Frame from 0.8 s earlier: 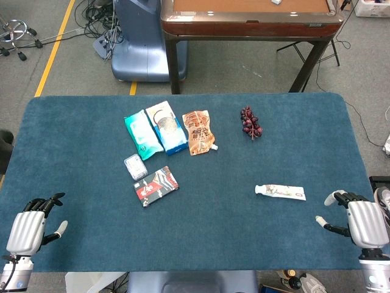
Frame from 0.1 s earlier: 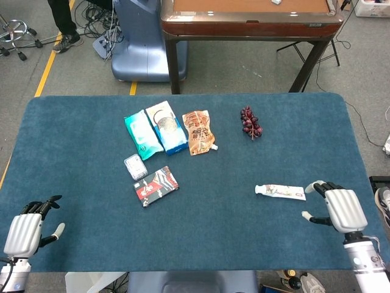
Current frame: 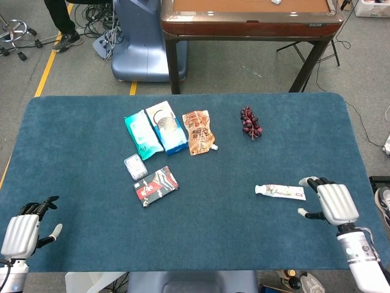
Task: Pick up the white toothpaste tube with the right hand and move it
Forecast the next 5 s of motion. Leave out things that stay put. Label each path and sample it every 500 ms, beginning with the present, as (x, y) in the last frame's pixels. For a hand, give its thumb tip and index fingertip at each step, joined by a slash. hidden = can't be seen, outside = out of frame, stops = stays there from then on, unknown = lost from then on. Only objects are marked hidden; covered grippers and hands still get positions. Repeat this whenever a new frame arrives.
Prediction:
white toothpaste tube: (280, 192) (280, 192) (280, 192) (280, 192) (280, 192) (282, 193) (269, 195) (252, 184) (240, 183) (229, 187) (219, 190)
left robot hand: (61, 225)/(58, 197) (58, 226)/(55, 198) (61, 226)/(58, 198) (59, 227)/(56, 199) (57, 228)/(54, 200) (59, 228)/(55, 200) (60, 225)/(57, 198) (66, 217)/(68, 189) (89, 210)/(102, 183) (126, 206)/(146, 189) (150, 204)/(172, 198)
right robot hand: (299, 210)/(300, 184) (291, 203)/(291, 175) (283, 201)/(282, 175) (276, 200)/(274, 178) (271, 200)/(269, 182) (272, 200)/(272, 185) (261, 195)/(262, 183) (243, 185)/(241, 170) (231, 186)/(225, 173) (220, 192)/(211, 181) (210, 197)/(199, 186)

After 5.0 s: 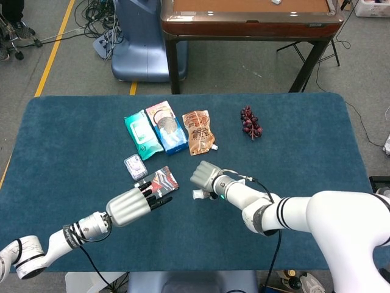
white toothpaste tube: (219, 190) (210, 190) (206, 190) (203, 189) (203, 189) (204, 190) (204, 190) (208, 190) (223, 190) (230, 191) (226, 190)
left robot hand: (150, 204)/(172, 198) (158, 203)/(178, 197) (163, 200)/(181, 195) (165, 200)/(182, 196) (163, 200)/(181, 195) (161, 199)/(178, 194) (159, 197)/(174, 192) (155, 198)/(171, 191) (143, 199)/(161, 190) (135, 203)/(154, 192) (124, 202)/(143, 184)
right robot hand: (210, 197)/(199, 186) (200, 197)/(190, 185) (197, 197)/(186, 185) (194, 195)/(183, 184) (193, 196)/(182, 184) (194, 197)/(183, 185) (195, 198)/(184, 186) (199, 198)/(189, 185) (214, 197)/(203, 184) (222, 199)/(211, 186) (229, 193)/(212, 171)

